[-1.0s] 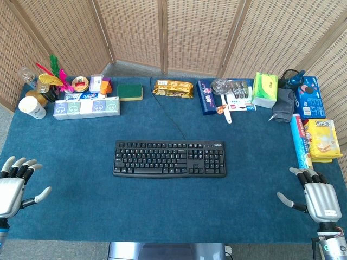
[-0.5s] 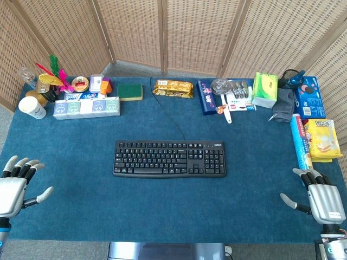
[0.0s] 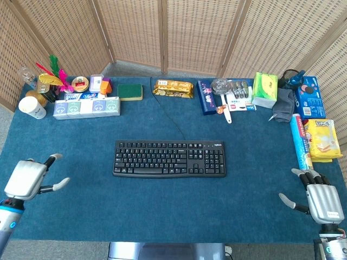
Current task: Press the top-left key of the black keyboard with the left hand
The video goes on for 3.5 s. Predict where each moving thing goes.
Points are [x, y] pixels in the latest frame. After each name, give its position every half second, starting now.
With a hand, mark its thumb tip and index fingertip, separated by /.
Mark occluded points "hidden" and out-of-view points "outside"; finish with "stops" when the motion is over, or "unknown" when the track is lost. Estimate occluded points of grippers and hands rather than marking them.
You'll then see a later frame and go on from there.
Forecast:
left hand: [69, 179]/[62, 157] [96, 166]/[88, 149] [122, 157]/[115, 141] [134, 157]/[127, 143] [130, 157]/[122, 144] [129, 158]/[121, 145] [121, 151]/[115, 132] [78, 170]/[71, 149]
right hand: [279, 194]/[292, 170] [282, 194]/[295, 171] [285, 193]/[299, 171] [288, 194]/[303, 173] [287, 193]/[301, 172] [287, 193]/[301, 173] [287, 193]/[301, 172] [277, 190]/[290, 167]

